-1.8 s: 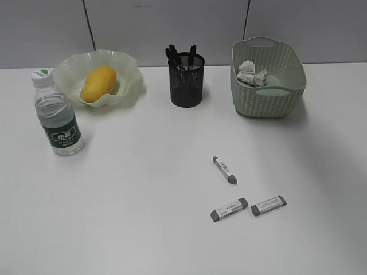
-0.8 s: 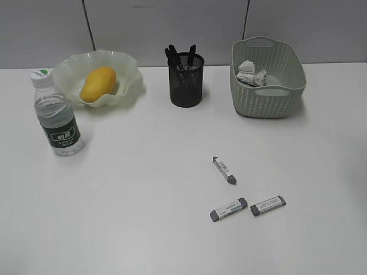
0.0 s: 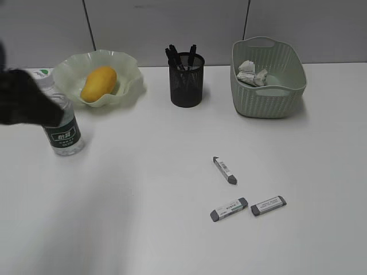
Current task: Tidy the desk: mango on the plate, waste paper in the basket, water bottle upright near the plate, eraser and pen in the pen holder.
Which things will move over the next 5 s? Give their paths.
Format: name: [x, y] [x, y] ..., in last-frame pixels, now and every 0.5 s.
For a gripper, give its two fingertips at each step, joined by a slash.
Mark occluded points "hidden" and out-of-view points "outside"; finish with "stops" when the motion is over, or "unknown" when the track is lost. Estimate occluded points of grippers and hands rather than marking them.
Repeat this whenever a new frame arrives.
grey and white eraser: [268, 206] [268, 206] [268, 206] [268, 206] [268, 206] [268, 206] [270, 207] [274, 188] [247, 80] hidden [192, 9]
robot's left gripper: [44, 109]/[65, 114] [202, 110]/[224, 117] [249, 150]/[267, 165] [272, 170]/[288, 187] [265, 189]/[282, 209] [267, 189]/[286, 211] [274, 200]/[284, 211] [277, 192]/[282, 199] [257, 60]/[264, 64] outside outside

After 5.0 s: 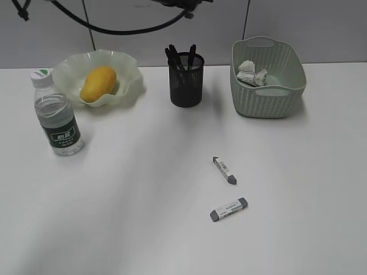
grey and white eraser: [192, 9] [193, 31] [189, 52] hidden hidden hidden hidden hidden hidden hidden hidden
robot's left gripper: outside [196, 23]/[202, 25] [195, 37]/[200, 39] [193, 49]/[199, 51] [180, 43]/[199, 49] [146, 10]/[168, 17] [43, 16]/[66, 20] outside outside outside outside
robot's right gripper: outside outside outside outside outside outside outside [322, 124]/[324, 101] [258, 171]/[249, 149] [248, 188]/[239, 167] [232, 208]/[221, 188]

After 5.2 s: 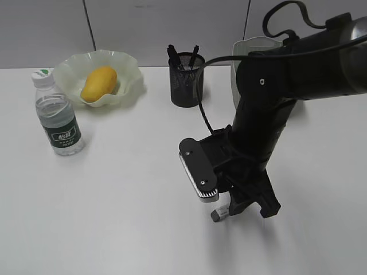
grey and white eraser: [229, 210] [229, 210] [229, 210] [228, 207] [227, 204] [219, 188] [165, 89] hidden hidden hidden hidden
robot's right gripper: [236, 210]/[224, 190] [233, 207]/[222, 188] [236, 215]/[225, 196] [234, 213]/[223, 194] [235, 220]/[224, 201] [227, 197]/[223, 188] [162, 78]/[169, 72] [188, 11]/[197, 10] [182, 36]/[190, 35] [174, 42]/[199, 35] outside

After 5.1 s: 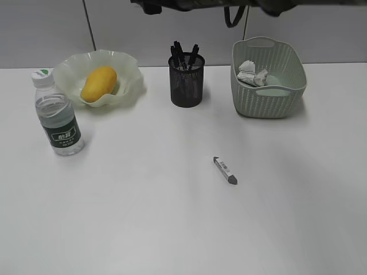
robot's left gripper: outside outside outside [16, 72]/[31, 85] [152, 82]/[153, 96] [219, 134]/[210, 149] [229, 138]/[217, 158] [230, 151]/[221, 168] [235, 155]/[226, 171] [232, 161]/[223, 176] [233, 155]/[226, 170]
robot's right gripper: outside [221, 114]/[241, 94] [314, 93]/[343, 84] outside outside stops

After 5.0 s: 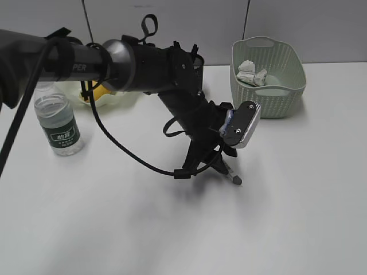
grey and white eraser: [229, 171] hidden hidden hidden [178, 30] [184, 46] hidden [189, 84] stops
robot's left gripper: [233, 155]/[226, 170] [231, 162]/[225, 174] [233, 89]/[232, 93] outside [170, 33]/[173, 34] [183, 55]/[186, 55] [179, 42]/[195, 46] outside/[188, 4] [61, 1]/[77, 14] outside outside

